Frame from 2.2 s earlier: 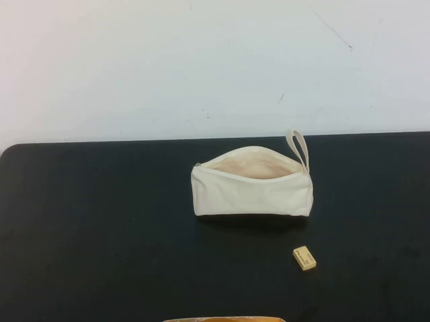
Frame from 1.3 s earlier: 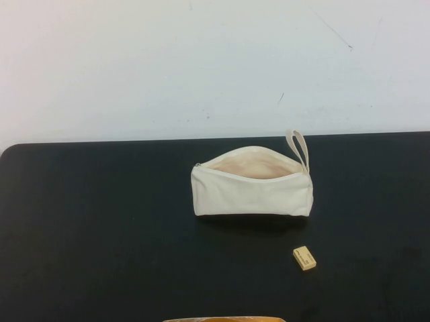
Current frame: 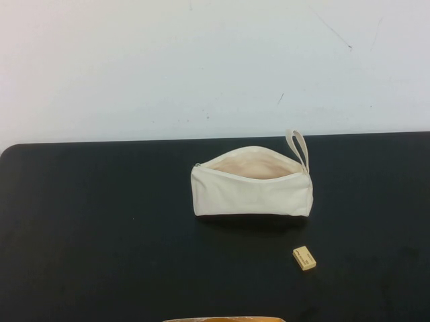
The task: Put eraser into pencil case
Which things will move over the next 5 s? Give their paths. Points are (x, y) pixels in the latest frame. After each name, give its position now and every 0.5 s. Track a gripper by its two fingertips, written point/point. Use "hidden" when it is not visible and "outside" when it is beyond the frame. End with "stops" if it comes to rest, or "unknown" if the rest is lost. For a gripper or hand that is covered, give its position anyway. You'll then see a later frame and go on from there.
robot's right gripper: outside outside outside outside outside outside (424, 209)/(424, 209) (348, 226)/(348, 226) (312, 221)/(321, 218) (296, 255)/(319, 246) (298, 260)/(315, 252)

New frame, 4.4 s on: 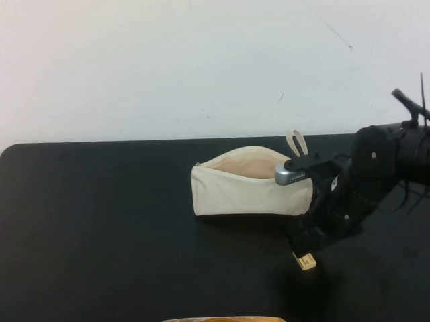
small yellow eraser: (304, 258) (309, 261) (313, 263) hidden hidden hidden hidden hidden hidden hidden hidden
robot's right gripper: (298, 252)/(321, 243) (298, 261)/(316, 253) (303, 260)/(312, 255) (267, 158)/(277, 153) (242, 171)/(263, 159) (276, 93)/(277, 93) (368, 164)/(368, 164) outside outside outside outside

